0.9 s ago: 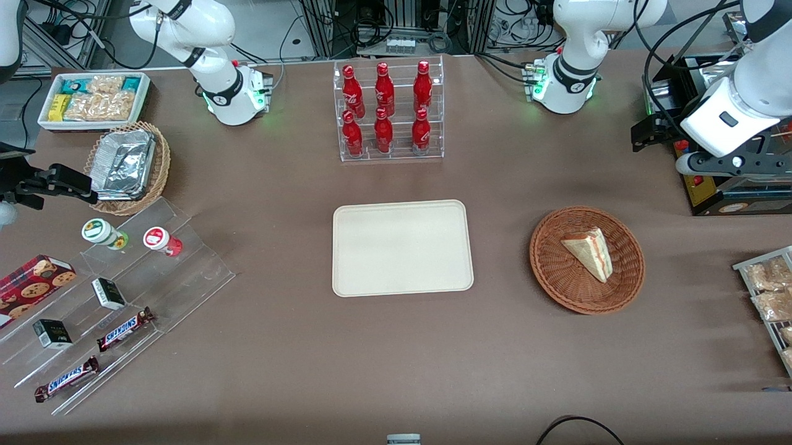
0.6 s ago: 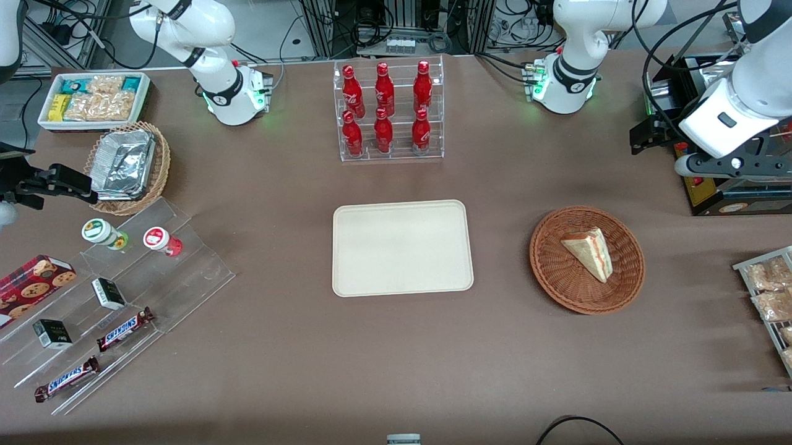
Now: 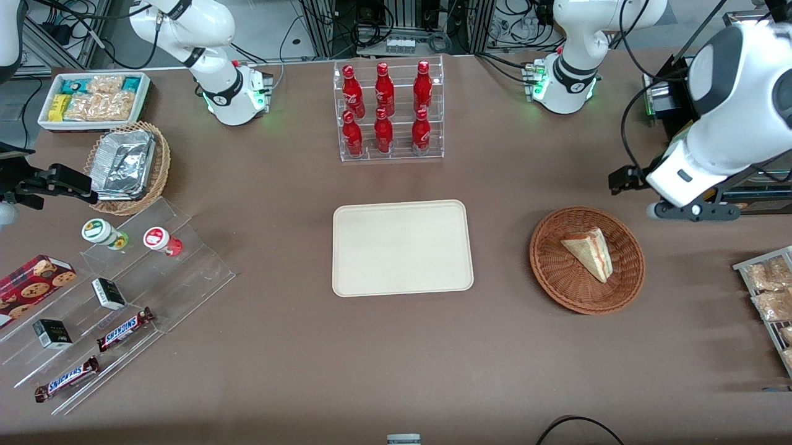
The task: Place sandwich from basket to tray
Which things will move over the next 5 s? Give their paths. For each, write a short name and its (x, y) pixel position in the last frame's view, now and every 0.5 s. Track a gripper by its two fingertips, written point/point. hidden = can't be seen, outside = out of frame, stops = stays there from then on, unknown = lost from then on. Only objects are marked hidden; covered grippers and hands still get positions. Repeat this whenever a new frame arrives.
triangular sandwich: (590, 252) (590, 252) (590, 252) (590, 252) (590, 252) (590, 252) (590, 252) (580, 250) (550, 248) (489, 252) (441, 253)
gripper: (615, 190)/(660, 191) (599, 214)/(639, 212) (595, 228)/(631, 220) (594, 245)/(621, 224) (590, 251)/(612, 228) (583, 255)/(605, 232) (582, 252)/(596, 238) (586, 241)/(592, 235) (551, 234)/(556, 232) (486, 234)/(492, 233) (435, 237)/(441, 237)

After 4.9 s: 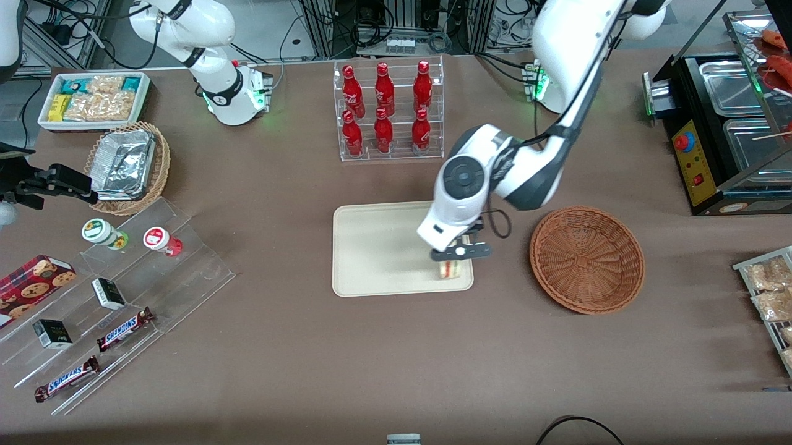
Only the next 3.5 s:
triangular sandwich: (449, 253) (421, 253) (406, 250) (402, 247) stops
gripper: (449, 236)/(455, 236) (412, 239)/(417, 238) (403, 237)/(409, 236) (395, 233)/(407, 231) (383, 237)/(415, 232) (398, 233)/(435, 228) (462, 232)/(503, 234) (529, 229)/(572, 234)

